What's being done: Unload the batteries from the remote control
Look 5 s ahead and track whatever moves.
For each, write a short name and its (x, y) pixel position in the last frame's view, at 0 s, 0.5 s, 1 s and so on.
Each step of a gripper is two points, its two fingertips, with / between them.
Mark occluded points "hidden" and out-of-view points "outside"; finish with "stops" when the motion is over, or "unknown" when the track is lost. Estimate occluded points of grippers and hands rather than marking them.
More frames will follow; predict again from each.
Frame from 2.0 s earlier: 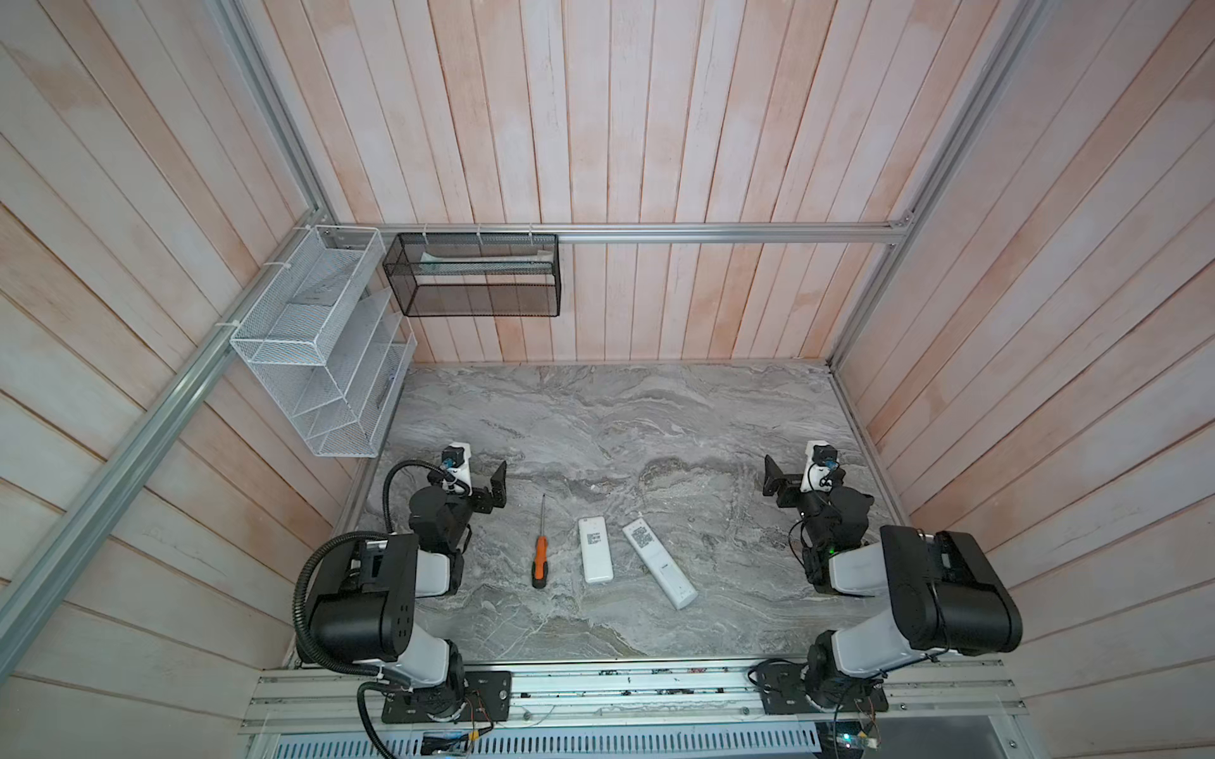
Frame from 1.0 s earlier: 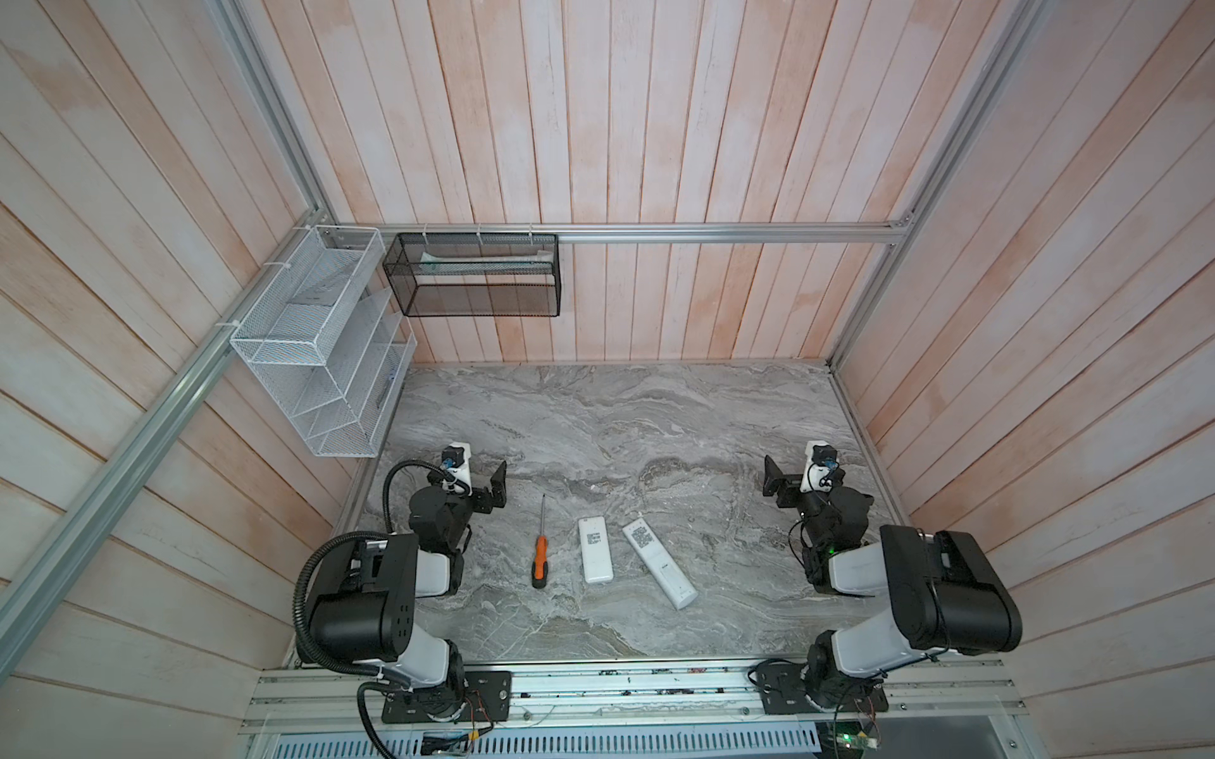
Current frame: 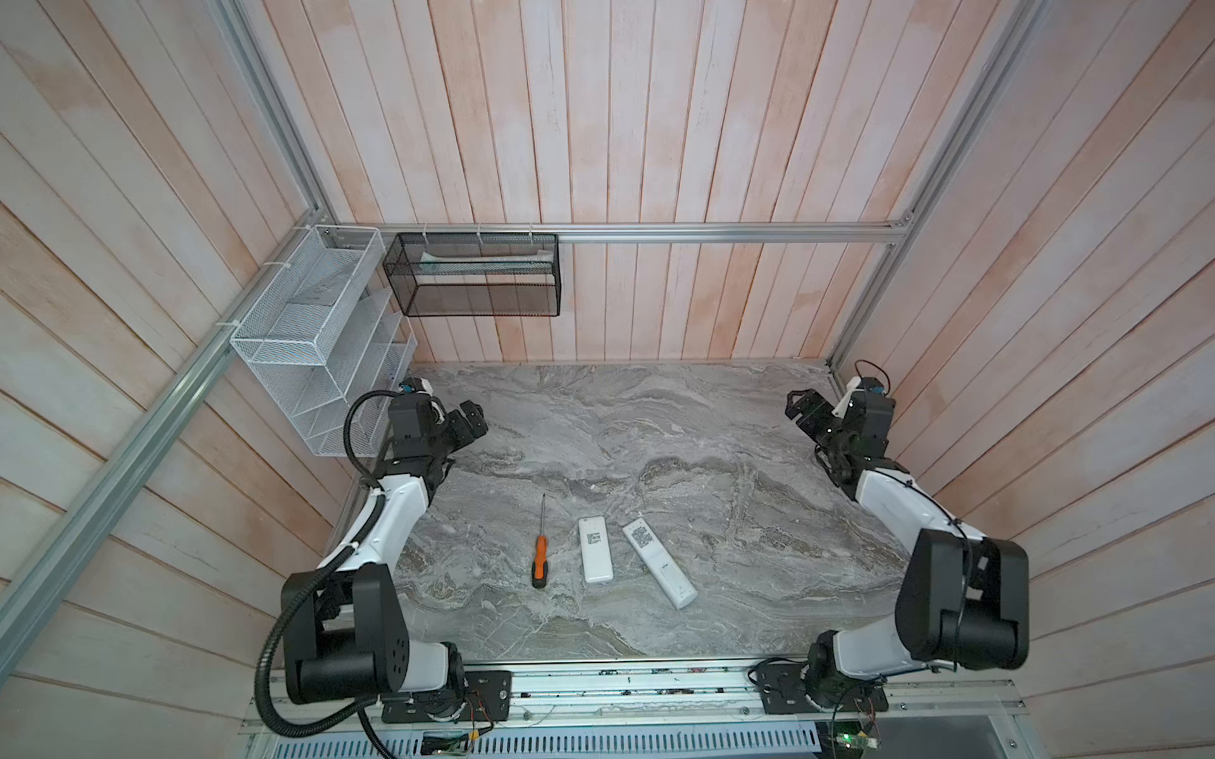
long white remote control: (659, 564) (659, 564) (659, 564) (659, 564) (659, 564) (659, 565) (675, 552) (661, 500) (627, 485) (608, 481) (600, 479)
robot's left gripper: (441, 431)/(480, 410) (541, 450)/(570, 429) (546, 454)/(577, 436) (537, 460)/(568, 441) (522, 469)/(556, 449) (509, 492)/(541, 466) (525, 501)/(557, 475) (557, 469)/(589, 452) (575, 464)/(599, 450) (578, 465)/(595, 451) (585, 465)/(595, 456)
robot's right gripper: (790, 395)/(817, 420) (669, 455)/(698, 462) (641, 541)/(671, 533) (638, 562)/(666, 546) (646, 567)/(669, 552) (650, 579)/(670, 563) (664, 565)/(681, 555) (652, 505)/(670, 498) (608, 494)/(627, 486) (596, 494)/(615, 485) (586, 487)/(605, 477)

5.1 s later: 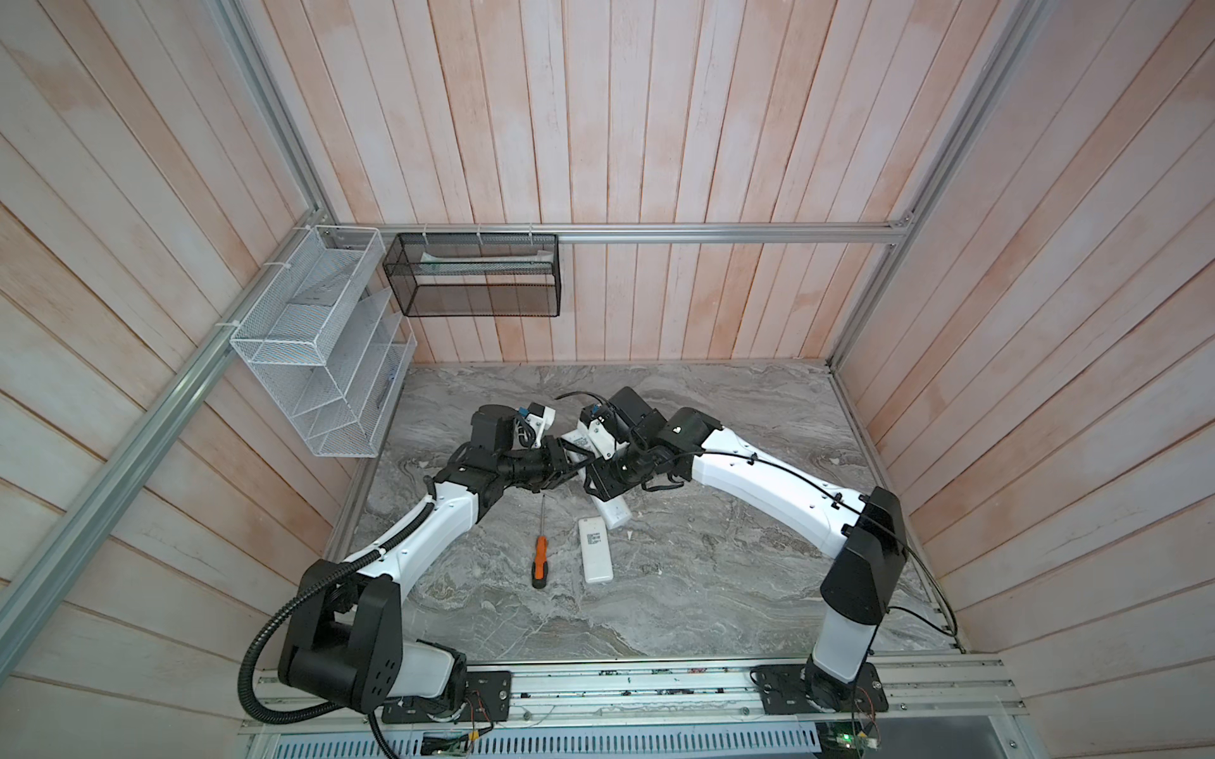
long white remote control: (598, 478) (598, 478) (593, 474) (585, 461) (581, 446) (570, 445) (563, 460) (564, 471) stops
robot's left gripper: (587, 464)/(594, 457) (591, 462)/(596, 458) (590, 459)/(594, 455) (564, 442)/(567, 437) (565, 431)/(568, 429) (556, 431)/(562, 429) (549, 442)/(555, 439) (555, 459)/(561, 455) stops
robot's right gripper: (587, 488)/(605, 478) (587, 488)/(606, 479) (582, 487)/(612, 471) (642, 432)/(668, 440) (631, 435)/(651, 456) (598, 447)/(628, 468) (589, 450)/(618, 469) (589, 473)/(616, 491) stops

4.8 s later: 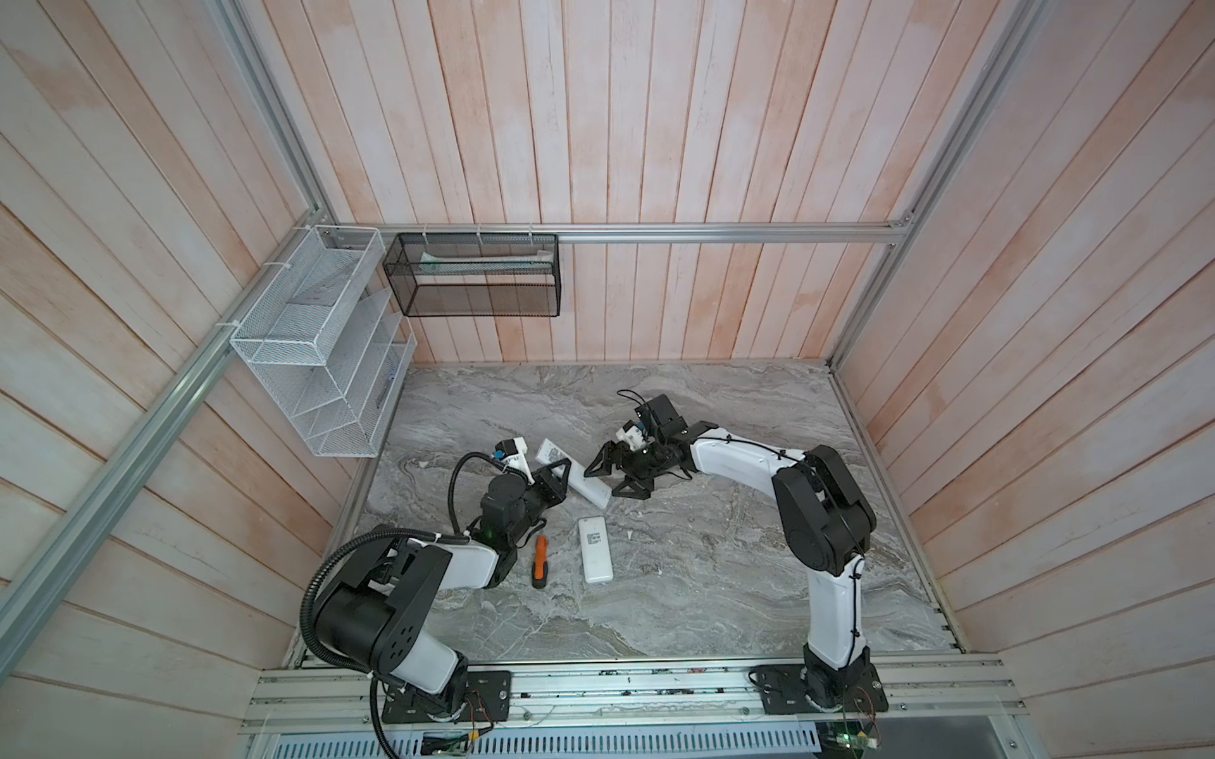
long white remote control: (573, 474) (569, 470) (565, 469) (563, 468) (562, 467) (560, 459) (562, 453) (560, 444) (559, 438) (564, 437) (593, 451)
robot's left gripper: (563, 464)/(569, 461) (560, 460)/(566, 457) (556, 458)/(562, 455) (553, 457)/(558, 454) (552, 457)/(557, 454) (553, 453)/(558, 451) (552, 443)/(558, 441) (543, 434)/(546, 430) (547, 429)/(549, 425) (546, 428)/(546, 423) (549, 464)/(552, 451)
robot's right gripper: (585, 475)/(611, 493) (580, 468)/(606, 486) (573, 466)/(602, 481) (572, 468)/(599, 482) (573, 469)/(598, 483) (580, 474)/(606, 486) (580, 465)/(610, 482) (586, 445)/(602, 462) (580, 439)/(589, 451) (582, 438)/(585, 443) (631, 439)/(633, 443)

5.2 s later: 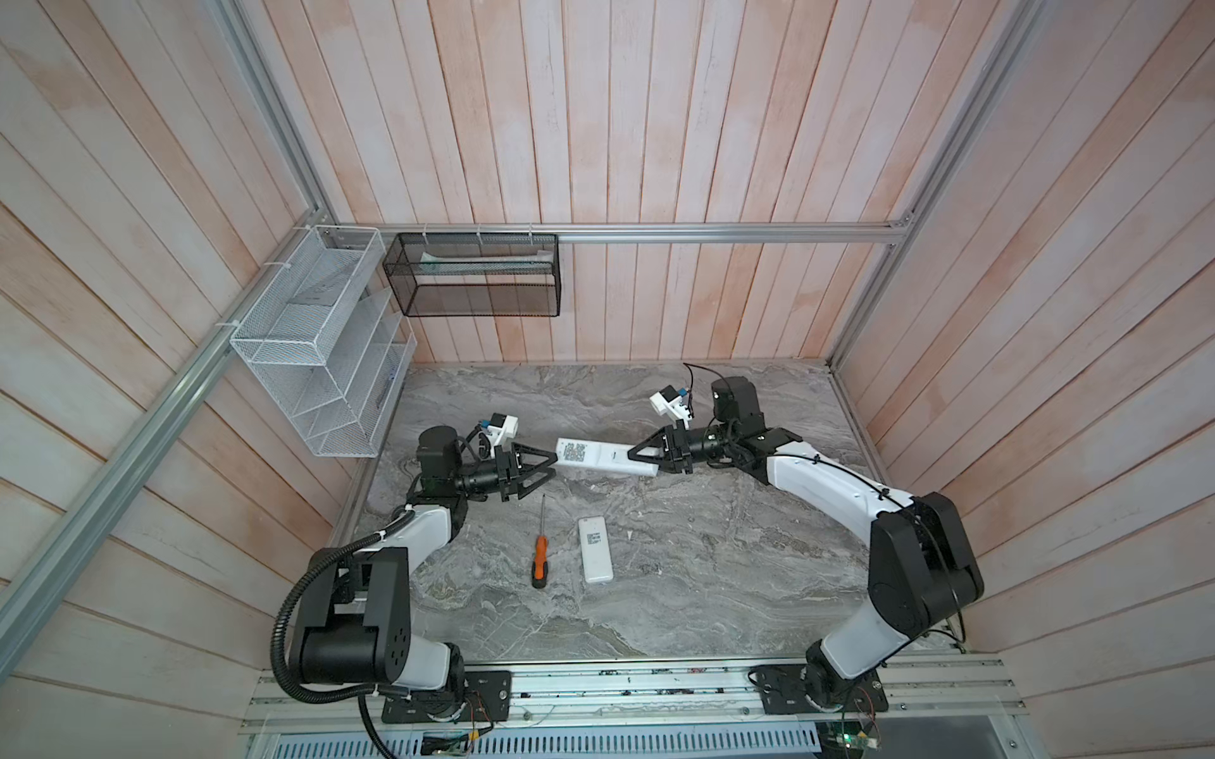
long white remote control: (607, 457) (598, 474) (598, 474) (596, 469) (598, 477) (599, 486) stops
robot's left gripper: (555, 471)/(556, 458) (567, 474)/(568, 462) (570, 475)/(571, 470) (571, 468)/(572, 465) (580, 485)/(583, 482) stops
robot's right gripper: (629, 456)/(631, 459) (620, 471)/(622, 475) (620, 472)/(622, 475) (642, 459)/(659, 475) (624, 467)/(653, 482) (610, 484)/(643, 497) stops

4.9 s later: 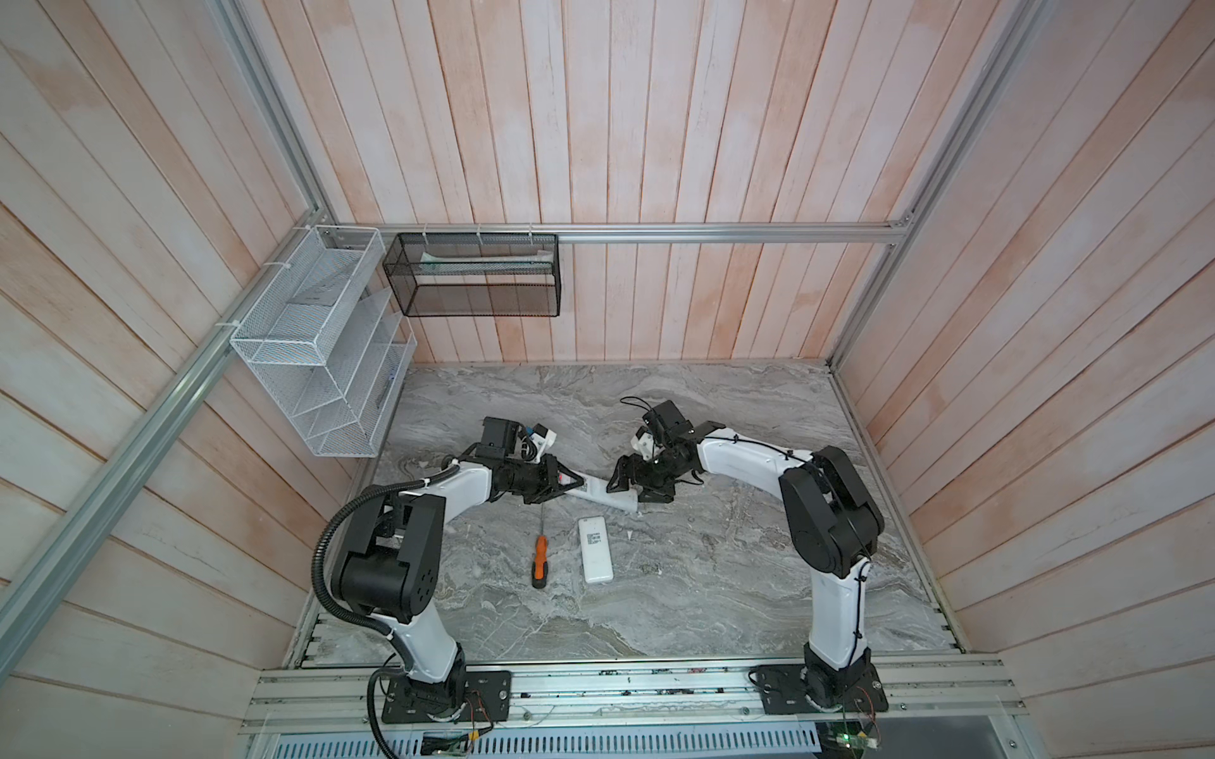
robot's right gripper: (607, 491)/(637, 500) (611, 489)/(648, 491) (632, 483)/(670, 488) (610, 486)/(642, 497) (607, 483)/(637, 495) stops

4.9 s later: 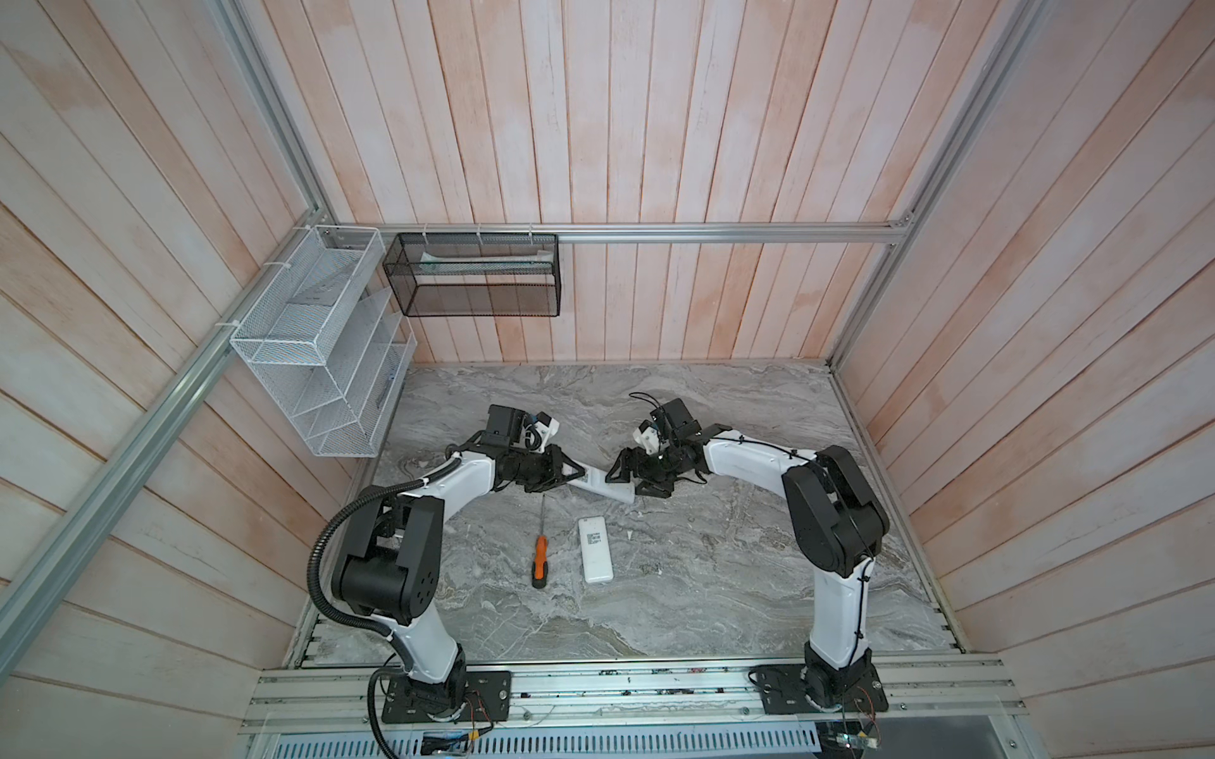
robot's right gripper: (606, 480)/(633, 492) (606, 482)/(632, 493) (604, 480)/(633, 488) (611, 477)/(648, 478) (618, 472)/(655, 480) (604, 467)/(634, 480) stops

